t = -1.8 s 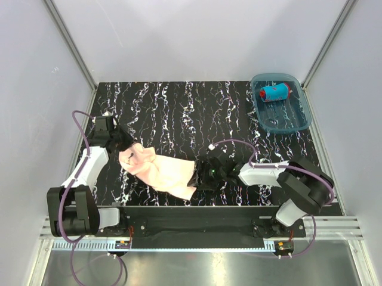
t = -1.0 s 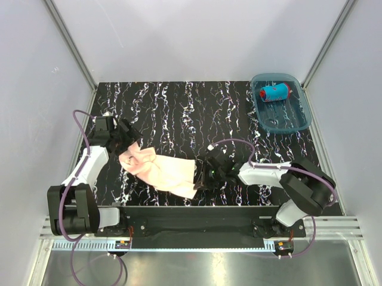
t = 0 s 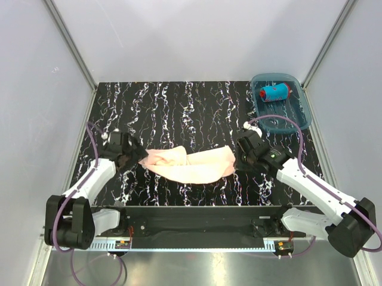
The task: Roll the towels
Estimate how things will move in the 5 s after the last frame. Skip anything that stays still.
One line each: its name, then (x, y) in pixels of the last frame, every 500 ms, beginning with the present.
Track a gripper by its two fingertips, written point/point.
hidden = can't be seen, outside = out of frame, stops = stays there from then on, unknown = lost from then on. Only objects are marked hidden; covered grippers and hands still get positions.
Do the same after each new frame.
pink towel: (190, 165) (189, 165) (189, 165) (187, 158) (184, 157) (183, 168) (183, 156) (183, 143) (183, 142) (183, 146) (184, 147)
robot's left gripper: (131, 166)/(146, 155) (133, 168)/(140, 158) (139, 161)/(139, 161) (130, 147)/(130, 147) (107, 135)/(107, 135) (118, 148)/(118, 148) (132, 140)/(132, 140) (134, 119)/(134, 119) (133, 126)/(133, 126) (132, 142)/(132, 142) (132, 150)/(132, 150)
robot's right gripper: (235, 165)/(235, 165) (235, 165)/(235, 165) (235, 166)/(235, 166) (236, 160)/(236, 160) (248, 151)/(248, 151) (243, 145)/(243, 145) (230, 127)/(230, 127) (232, 112)/(232, 112) (234, 123)/(234, 123) (237, 132)/(237, 132) (237, 142)/(237, 142)

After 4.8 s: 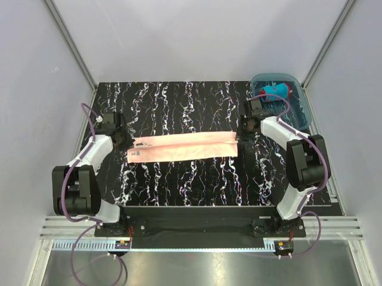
pink towel: (184, 147) (184, 148) (184, 148) (184, 148) (185, 148) (179, 134) (167, 142) (176, 150) stops
robot's left gripper: (132, 146)/(132, 146) (131, 155)/(131, 154) (122, 163)/(133, 154) (123, 164)/(133, 156) (134, 157)/(134, 157) (135, 119)/(135, 119) (139, 109)/(139, 109) (124, 105)/(138, 96) (158, 131)/(172, 129) (180, 160)/(192, 161) (189, 168)/(199, 170)
robot's right gripper: (238, 139)/(238, 139) (237, 146)/(237, 146) (232, 143)/(248, 149) (228, 131)/(245, 137) (226, 134)/(242, 139) (212, 143)/(223, 147) (178, 170)/(193, 172) (197, 178)/(216, 180) (212, 192)/(224, 196) (205, 183)/(213, 187) (210, 183)/(210, 183)

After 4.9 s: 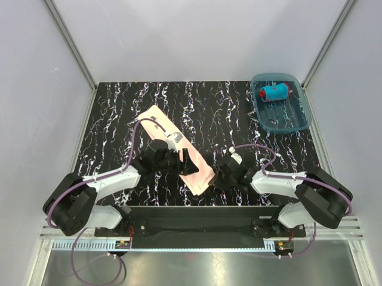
pink towel: (177, 150) (179, 151) (181, 153) (181, 153) (181, 153) (181, 153) (180, 151) (179, 150) (178, 146) (178, 142) (178, 141)
robot's left gripper: (188, 168)/(198, 170) (194, 172)/(204, 175) (197, 177)/(207, 181) (195, 178)/(205, 182) (195, 178)/(205, 182) (196, 179)/(205, 183) (195, 178)/(205, 182) (197, 177)/(206, 181) (198, 173)/(206, 178) (211, 175)/(219, 182) (218, 178)/(225, 184)
robot's right gripper: (210, 183)/(210, 183) (219, 182)/(219, 182) (219, 186)/(231, 191) (226, 181)/(235, 185) (219, 177)/(227, 180) (219, 179)/(219, 179) (219, 174)/(219, 174) (212, 168)/(212, 168) (209, 161)/(209, 161) (206, 157)/(209, 158) (200, 154)/(214, 158)

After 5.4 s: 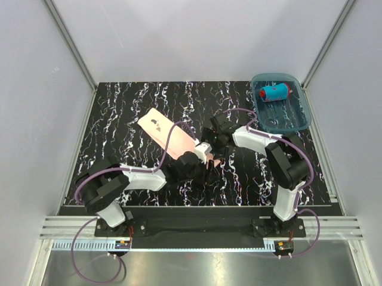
robot's left gripper: (210, 174)/(219, 178) (201, 170)/(210, 173) (201, 170)/(210, 173) (199, 172)/(209, 175) (207, 170)/(217, 173) (216, 168)/(226, 171) (212, 165)/(223, 170) (216, 165)/(227, 170) (218, 165)/(231, 172) (190, 173)/(204, 180) (177, 162)/(192, 167)
robot's right gripper: (198, 153)/(213, 158) (197, 153)/(213, 158) (196, 153)/(212, 158) (197, 153)/(213, 158) (208, 153)/(226, 159) (229, 152)/(248, 159) (233, 153)/(252, 160) (238, 156)/(257, 164) (240, 155)/(259, 164) (221, 144)/(237, 152) (219, 162)/(229, 172)

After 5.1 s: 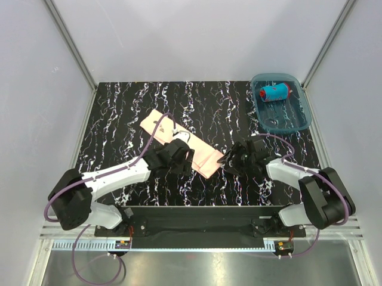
pink towel: (182, 144) (183, 144) (187, 147) (194, 151) (196, 152) (196, 154) (196, 154) (197, 154) (195, 153) (193, 152) (192, 152)
robot's left gripper: (174, 163)/(189, 168) (180, 160)/(194, 165) (194, 165)/(207, 171) (208, 171)/(222, 183) (223, 179)/(235, 194) (230, 185)/(230, 185) (222, 184)/(222, 184) (217, 177)/(217, 177) (209, 180)/(209, 180) (209, 179)/(209, 179) (208, 177)/(208, 177)
robot's right gripper: (218, 161)/(226, 170) (215, 164)/(217, 167) (224, 167)/(224, 167) (233, 167)/(233, 167) (232, 170)/(232, 170) (232, 173)/(232, 173) (231, 173)/(234, 173) (221, 164)/(240, 170) (220, 168)/(236, 176) (215, 168)/(229, 176) (216, 170)/(222, 173)

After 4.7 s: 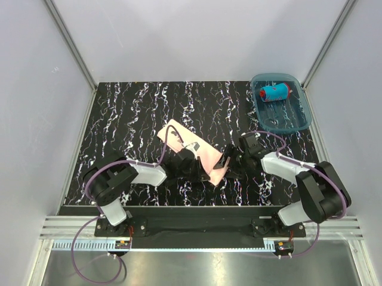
robot's left gripper: (209, 178)/(209, 178) (207, 177)/(207, 177) (195, 172)/(207, 177) (213, 177)/(225, 189) (216, 182)/(222, 189) (219, 184)/(219, 184) (214, 180)/(214, 180) (209, 171)/(209, 171) (204, 170)/(204, 170) stops
robot's right gripper: (214, 168)/(226, 175) (217, 171)/(220, 173) (219, 170)/(220, 171) (220, 175)/(221, 175) (221, 176)/(222, 177) (220, 176)/(223, 178) (215, 171)/(231, 180) (214, 163)/(228, 172) (213, 165)/(224, 174) (210, 162)/(218, 169) (212, 166)/(212, 166)

